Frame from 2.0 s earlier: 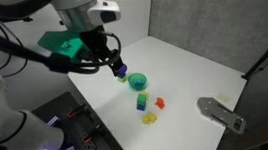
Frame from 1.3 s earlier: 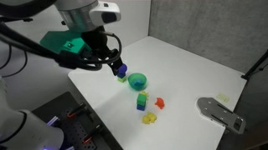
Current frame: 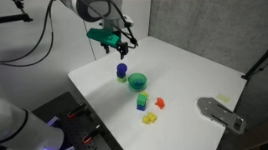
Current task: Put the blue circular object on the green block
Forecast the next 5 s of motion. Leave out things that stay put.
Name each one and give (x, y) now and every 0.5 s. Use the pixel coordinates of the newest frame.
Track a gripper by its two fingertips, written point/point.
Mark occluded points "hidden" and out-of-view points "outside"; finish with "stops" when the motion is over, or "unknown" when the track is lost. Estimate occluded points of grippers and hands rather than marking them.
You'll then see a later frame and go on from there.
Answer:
blue-purple spiky ball: (122, 68) (122, 68) (122, 68) (122, 68) (122, 68) (123, 68) (126, 66) (129, 64) (135, 70) (138, 77) (141, 79)
gripper: (121, 59)/(108, 54) (124, 60)/(112, 57) (126, 65)/(115, 62) (126, 68)/(116, 65) (126, 71)/(116, 68) (126, 71)/(117, 68) (126, 66)/(119, 64) (131, 65)/(123, 63) (141, 76)/(134, 71) (140, 83)/(135, 77) (141, 83)/(136, 77)

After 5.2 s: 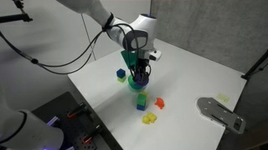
blue-purple spiky ball: (142, 80) (142, 85) (142, 90) (142, 91) (142, 93) (142, 93) (142, 93) (142, 93) (143, 93) (142, 92) (141, 89)
gripper: (141, 84)/(138, 77) (139, 89)/(138, 82) (138, 94)/(140, 86) (137, 95)/(140, 87) (138, 96)/(141, 88) (137, 96)/(141, 88) (137, 95)/(141, 88) (137, 96)/(141, 88) (137, 95)/(143, 85) (138, 90)/(143, 79) (135, 81)/(138, 71)

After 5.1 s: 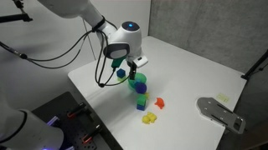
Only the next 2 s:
blue-purple spiky ball: (141, 88) (119, 95) (99, 96) (90, 94) (93, 91)
small yellow toy: (145, 96) (139, 96) stops
gripper: (133, 80)/(135, 69) (124, 77)/(123, 66) (118, 76)/(114, 66) (116, 69)/(109, 60) (114, 59)/(106, 51)

